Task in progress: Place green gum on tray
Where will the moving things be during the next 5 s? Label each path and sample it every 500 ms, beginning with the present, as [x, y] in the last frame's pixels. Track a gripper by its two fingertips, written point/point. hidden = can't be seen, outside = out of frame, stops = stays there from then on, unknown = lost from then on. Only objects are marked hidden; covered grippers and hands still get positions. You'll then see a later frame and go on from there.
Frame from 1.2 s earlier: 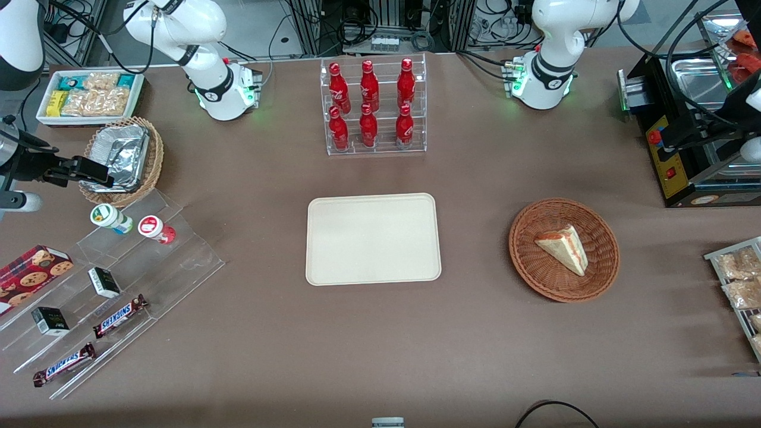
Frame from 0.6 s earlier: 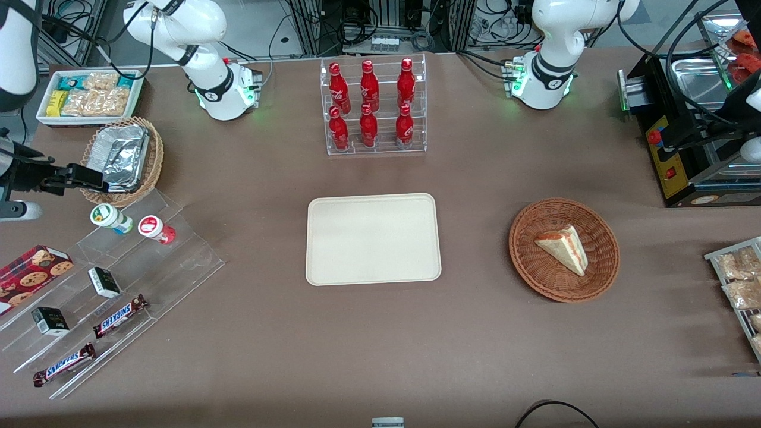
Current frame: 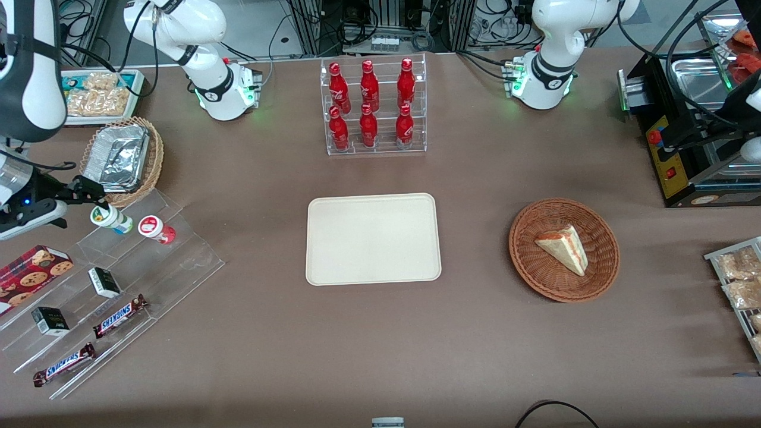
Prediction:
white gum bottle with green label: [111, 218] [111, 218] [111, 218] [111, 218] [111, 218] [111, 218] [114, 216] [122, 213] [130, 210] [207, 208] [282, 217]
gripper: [68, 224]/[106, 207] [80, 225]/[115, 205] [80, 225]/[114, 204] [82, 225]/[115, 205] [88, 223]/[120, 203] [88, 225]/[121, 205] [99, 222]/[118, 210] [85, 218]/[106, 204] [109, 214]/[131, 199] [187, 207]/[211, 195] [271, 212]/[294, 205]

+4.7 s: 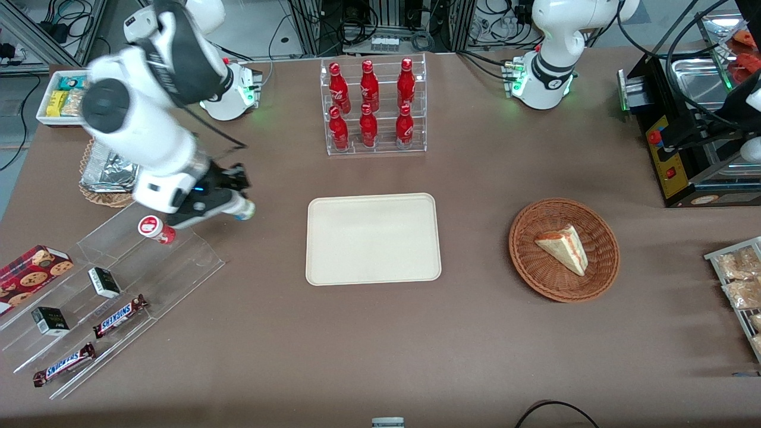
white gum bottle with green label: [238, 207] [308, 223] [354, 229] [371, 229] stops
gripper: [220, 206]/[243, 196] [298, 219]/[321, 213] [347, 227]/[368, 224] [361, 228]/[381, 227] [364, 226]/[384, 224] [347, 228]/[379, 227] [276, 216]/[313, 213] [205, 187]/[243, 186] [151, 188]/[191, 186] [120, 191]/[161, 192] [96, 192]/[137, 193]

